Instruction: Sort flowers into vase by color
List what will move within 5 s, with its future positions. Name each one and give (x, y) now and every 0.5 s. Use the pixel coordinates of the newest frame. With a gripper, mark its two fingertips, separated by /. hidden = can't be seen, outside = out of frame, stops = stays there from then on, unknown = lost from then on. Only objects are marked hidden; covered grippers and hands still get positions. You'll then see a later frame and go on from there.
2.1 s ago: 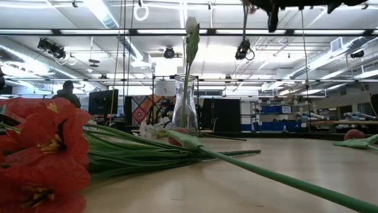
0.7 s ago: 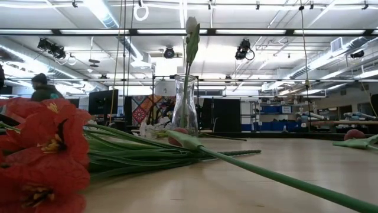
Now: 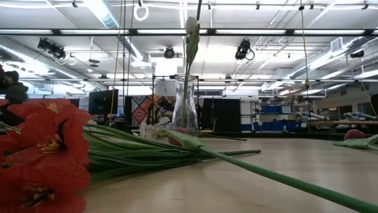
pink flower bunch: (200, 5) (192, 7) (187, 17) (182, 27) (181, 41) (177, 50) (173, 58) stops
red flower bunch: (92, 156) (92, 156) (92, 156) (92, 156) (92, 156) (92, 156) (92, 156) (92, 156) (92, 156) (92, 156) (96, 124)
pink tulip: (248, 166) (248, 166) (248, 166) (248, 166) (248, 166) (248, 166) (248, 166) (248, 166) (248, 166) (248, 166) (229, 129)
robot's left gripper: outside outside outside (191, 24)/(191, 24) (188, 30)/(189, 25) (163, 47)/(166, 41) (149, 45)/(152, 34) (105, 62)/(112, 54) (86, 73)/(93, 64) (89, 70)/(94, 61) (91, 70)/(96, 61)
robot's right gripper: outside outside outside outside outside (236, 1)/(238, 12) (231, 18)/(233, 31) (220, 24)/(221, 40) (172, 28)/(171, 43) (143, 138)/(140, 131) (152, 157)/(153, 157)

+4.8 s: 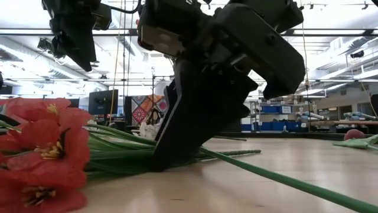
red flower bunch: (92, 155) (103, 77) (171, 3) hidden hidden hidden hidden hidden hidden (185, 9) (178, 16)
pink tulip: (248, 166) (200, 74) (260, 145) (267, 146) (272, 147) stops
robot's left gripper: (89, 70)/(93, 61) (92, 70)/(98, 62) (90, 71)/(95, 63) (101, 45)/(100, 32) outside outside outside outside outside (191, 6)/(191, 6) (178, 21)/(179, 21)
robot's right gripper: (154, 172)/(152, 164) (137, 87)/(138, 88) outside outside outside outside outside outside outside outside outside

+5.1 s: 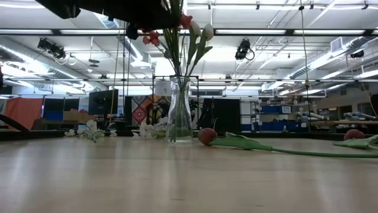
red flower bunch: (177, 18) (180, 38) (185, 58) (185, 61) stops
white flower bunch: (178, 131) (178, 131) (178, 131) (178, 131) (178, 131) (178, 131) (178, 131) (178, 131) (181, 131) (187, 105) (192, 41)
robot's left gripper: (179, 23)/(179, 22) (182, 42)/(185, 40) (167, 42)/(173, 35) (134, 60)/(139, 53) (114, 78)/(119, 73) (96, 84)/(101, 79) (95, 84)/(100, 80) (91, 87)/(97, 83) (91, 87)/(97, 83) (94, 87)/(102, 82) (114, 28)/(118, 18)
robot's right gripper: outside outside outside outside/(253, 2) (237, 34)/(240, 41) (233, 69)/(235, 74) (232, 103)/(234, 107) (214, 128)/(218, 130) (219, 139)/(220, 140) (216, 120)/(216, 120) (215, 61)/(215, 61)

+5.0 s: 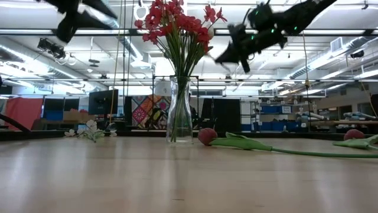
white flower bunch: (192, 41) hidden hidden hidden hidden hidden hidden hidden (61, 7) hidden hidden
robot's left gripper: (114, 28)/(118, 18) outside outside outside outside outside outside outside outside outside outside
robot's right gripper: (215, 61)/(215, 61) outside outside outside outside outside outside outside outside outside outside

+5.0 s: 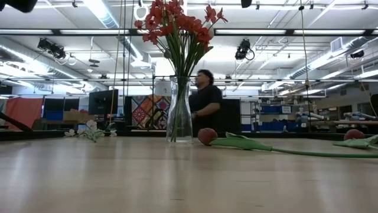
white flower bunch: hidden hidden hidden (43, 9) (55, 28) (58, 60) (66, 106) (73, 129) stops
red glass vase: hidden hidden (4, 104) (36, 120) (47, 126) (46, 126) (49, 126) (48, 126) (46, 126) stops
robot's left gripper: outside outside outside outside (69, 13)/(68, 11) (61, 66)/(62, 62) (53, 80)/(61, 69) (62, 60)/(64, 44) (71, 92)/(66, 78) (82, 132)/(88, 121) (71, 146)/(73, 142)
robot's right gripper: outside outside outside outside outside outside/(215, 3) (205, 0)/(210, 9) (204, 10)/(208, 19) outside/(231, 6) outside outside

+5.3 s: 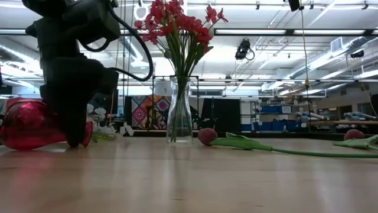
red glass vase: (43, 125) (20, 62) (1, 14) (2, 68) (2, 93) (1, 114) hidden hidden hidden hidden hidden
robot's left gripper: (74, 144)/(78, 141) (83, 63)/(81, 51) outside (4, 48)/outside (23, 96)/(7, 90) (9, 111)/outside outside (37, 46)/(24, 19) (68, 70)/(79, 55) (66, 110)/(89, 108) (46, 134)/(63, 138)
robot's right gripper: outside outside outside outside outside outside outside outside outside/(229, 6) outside/(258, 2) (253, 9)/(256, 17)

